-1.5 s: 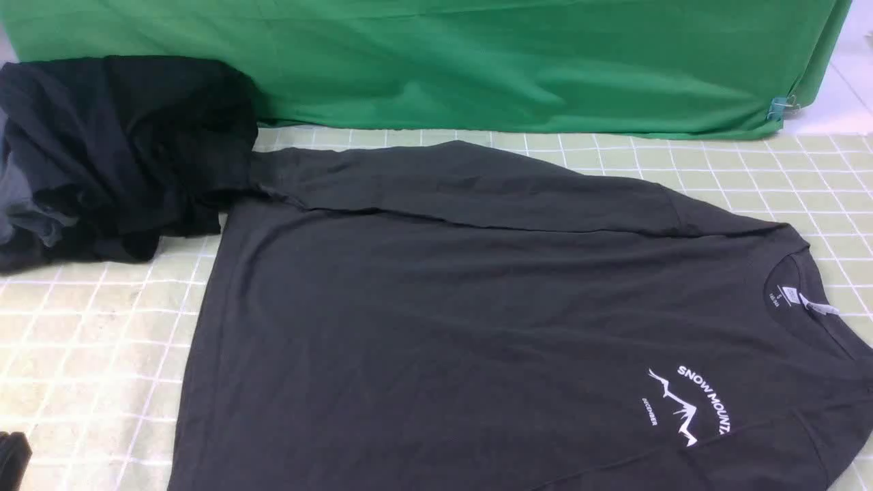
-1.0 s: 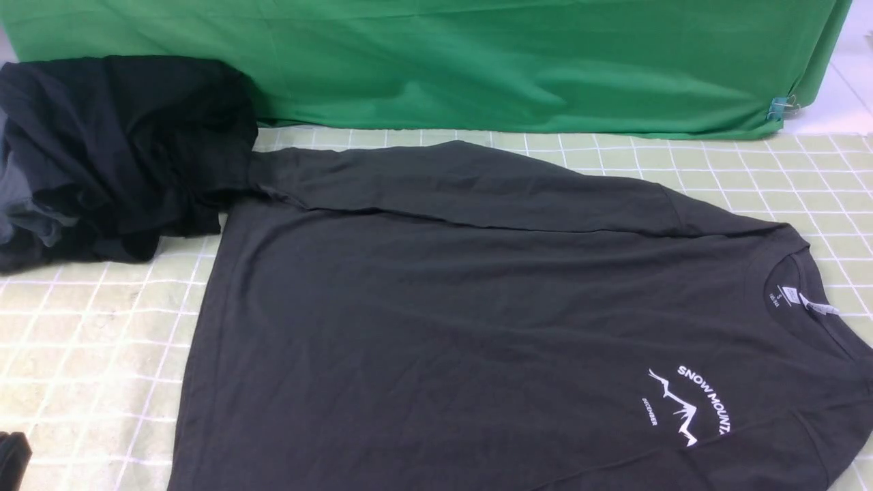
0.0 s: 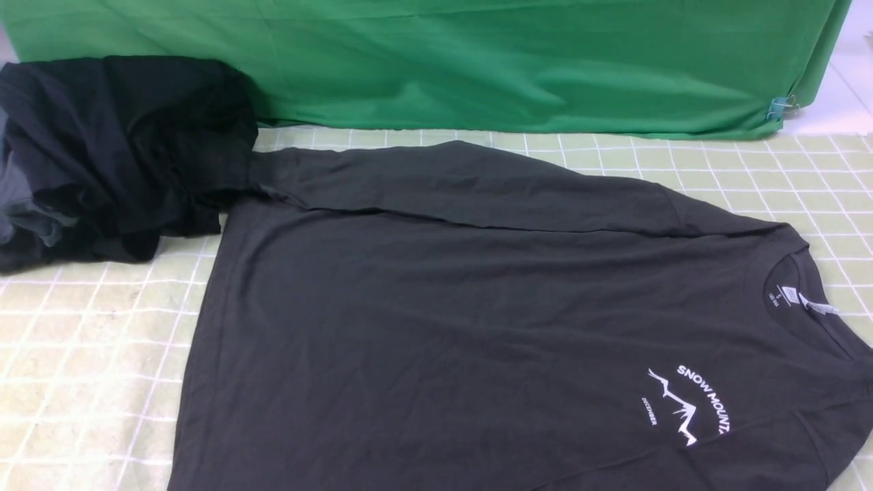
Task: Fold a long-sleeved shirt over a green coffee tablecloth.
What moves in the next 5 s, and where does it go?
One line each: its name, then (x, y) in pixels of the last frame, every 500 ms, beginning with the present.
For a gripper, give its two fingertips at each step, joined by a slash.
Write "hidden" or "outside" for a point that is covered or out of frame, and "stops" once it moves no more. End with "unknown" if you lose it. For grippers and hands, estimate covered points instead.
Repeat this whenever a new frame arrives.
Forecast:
dark long-sleeved shirt: (498, 348) (498, 348) (498, 348) (498, 348) (498, 348) (496, 345) (486, 336) stops
robot's left gripper: outside outside outside outside outside (212, 458)/(213, 459) (224, 271)/(226, 272) (211, 246)/(212, 246) (215, 242)/(217, 242) (228, 250)/(229, 250) (226, 273)/(227, 273)
robot's right gripper: outside outside (801, 362)/(802, 361) (778, 344)/(779, 343) (778, 343)/(779, 343) (779, 339)/(780, 338) (782, 363)/(784, 362) (672, 473)/(685, 458) outside/(634, 467) outside outside

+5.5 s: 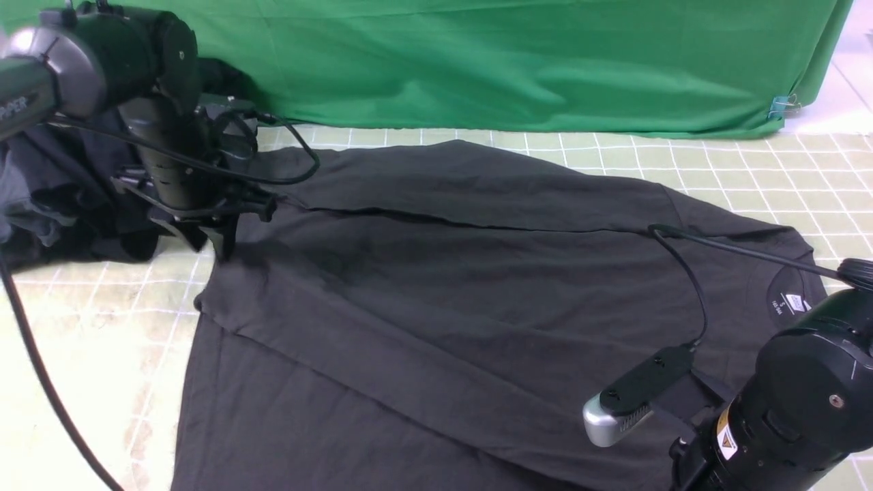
dark long-sleeved shirt: (484, 334) (484, 334) (484, 334) (484, 339) (484, 344) (484, 349) stops
robot's left gripper: (205, 243)/(228, 248) (216, 154)/(260, 153) (266, 196)/(300, 183) (281, 193)/(291, 189) (269, 165)/(271, 165) (239, 235)/(241, 235) (231, 341)/(233, 341) (207, 378)/(268, 372) (163, 338)/(233, 335) (207, 350)/(262, 359) (221, 375)/(226, 376)
robot's right gripper: outside (642, 481)/(684, 448) (635, 433)/(680, 401) (641, 443)/(686, 410) (644, 436)/(689, 403) (650, 404)/(694, 370) (659, 391)/(705, 357) (655, 380)/(702, 347) (726, 313)/(780, 291) (728, 317)/(782, 293) (731, 321)/(785, 298)

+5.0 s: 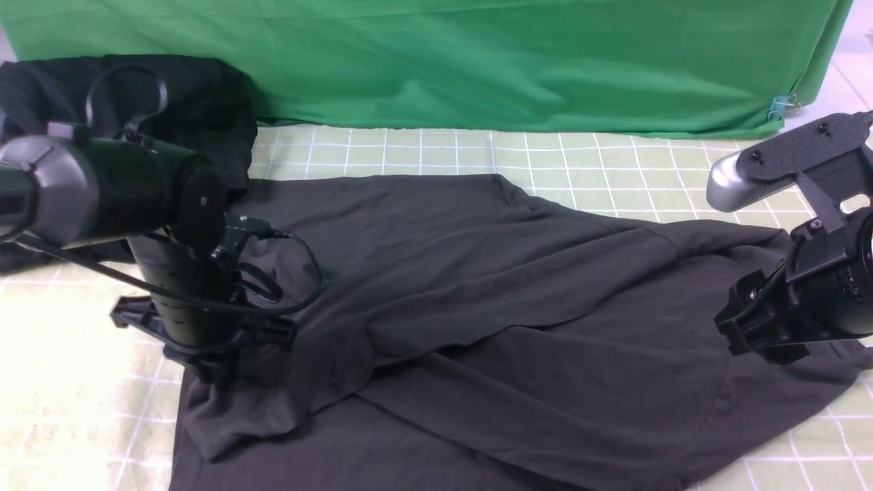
dark long-sleeved shirt: (484, 352) (484, 352) (484, 352) (484, 352) (480, 355) (471, 361) (467, 359) (465, 355) (461, 319) (451, 281) (445, 270)
robot's left gripper: (221, 375)/(226, 376) (193, 366)/(204, 368) (142, 346)/(207, 352) outside outside outside outside outside (103, 270)/(107, 269) (175, 165)/(178, 164) (181, 163)/(200, 162)
robot's right gripper: (731, 321)/(785, 298) (731, 321)/(785, 297) (731, 321)/(785, 298) (731, 322)/(784, 298) (740, 367)/(785, 332) outside/(700, 451) outside outside (631, 273)/(632, 272) (554, 182)/(555, 182) (521, 199)/(541, 188)

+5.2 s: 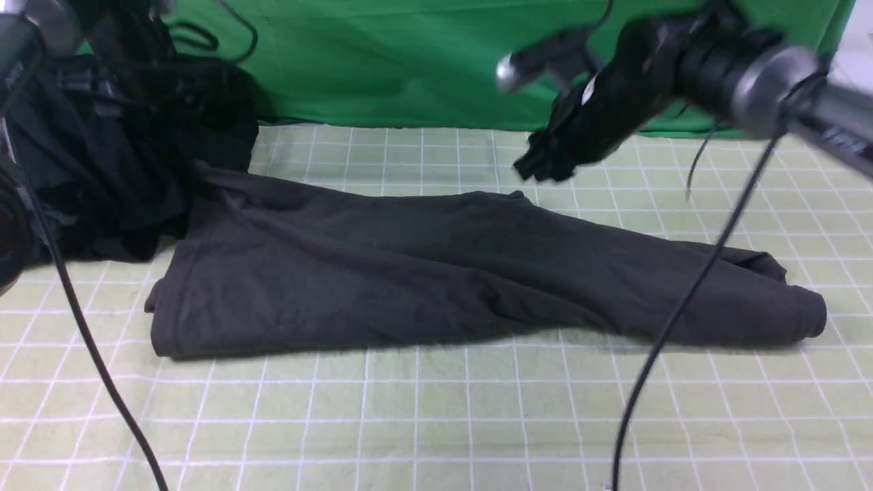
dark long-sleeved shirt: (443, 273) (443, 273) (443, 274) (445, 273) (447, 271) (447, 271) (447, 271) (448, 272) (449, 275) (452, 296) (456, 329)
robot's left gripper: (145, 121)/(189, 119) (241, 127)/(242, 127) (234, 339)/(234, 339) (223, 333)/(224, 333) (223, 333)/(224, 333) (197, 318)/(198, 318) (163, 286)/(164, 286) (143, 319)/(198, 317) (182, 339)/(185, 339) (167, 355)/(170, 355) (143, 372)/(153, 372)
robot's right gripper: (535, 166)/(559, 154) (794, 151)/(795, 151) (742, 263)/(783, 257) (754, 283)/(757, 282) (762, 229)/(766, 228) (805, 181)/(838, 178) (811, 274)/(858, 277) (775, 281)/(821, 282) (775, 298)/(821, 297) (822, 327)/(826, 327) (849, 373)/outside

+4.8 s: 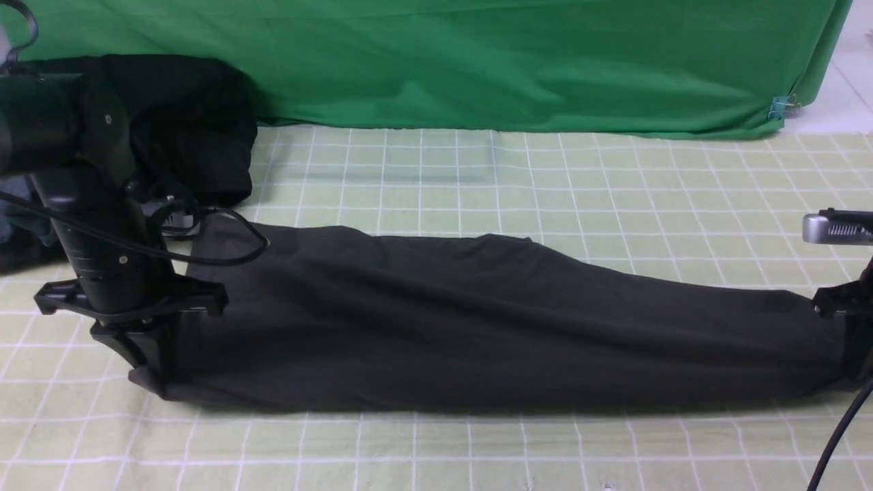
dark long-sleeved shirt: (457, 327) (454, 331) (454, 331) (454, 331) (454, 331) (453, 331) (453, 331) (436, 329) (419, 326) (384, 327) (381, 327)
robot's left gripper: (156, 371)/(160, 372) (79, 343)/(142, 346) (324, 236)/(330, 235) (434, 294)/(435, 294) (408, 213)/(409, 213) (346, 159)/(347, 159) (258, 290)/(260, 290) (75, 264)/(77, 264) (47, 274)/(49, 273) (60, 271)/(62, 271) (62, 267)/(64, 267)
robot's right gripper: (857, 372)/(866, 372) outside (781, 211)/(807, 207) (778, 207)/(798, 203) (805, 237)/(836, 230) (833, 315)/outside (802, 370)/(816, 370) outside (560, 209)/(564, 209) (284, 277)/(288, 276) (221, 275)/(276, 261)

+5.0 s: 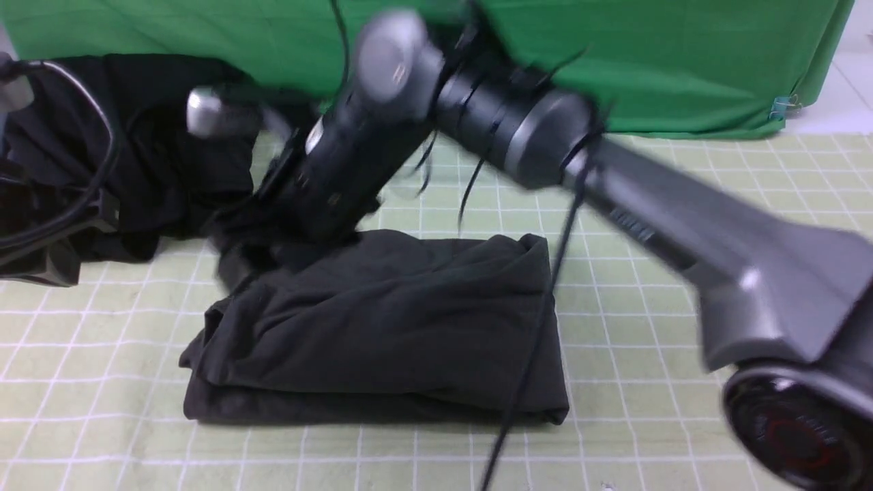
robot's left gripper: (62, 267)/(64, 267) (209, 261)/(212, 261) (232, 295)/(273, 291) (245, 282)/(247, 282) (195, 276)/(196, 275) (155, 219)/(194, 213) (238, 353)/(238, 353) (235, 378)/(236, 378) (230, 338)/(230, 338) (117, 254)/(118, 254) outside
robot's right gripper: (221, 275)/(276, 261) (541, 202)/(542, 201) (610, 259)/(611, 259) (600, 242)/(601, 241) (594, 235)/(595, 234) (589, 238)/(591, 237) (516, 299)/(518, 298) (475, 278)/(477, 277) (499, 233)/(500, 232) outside outside

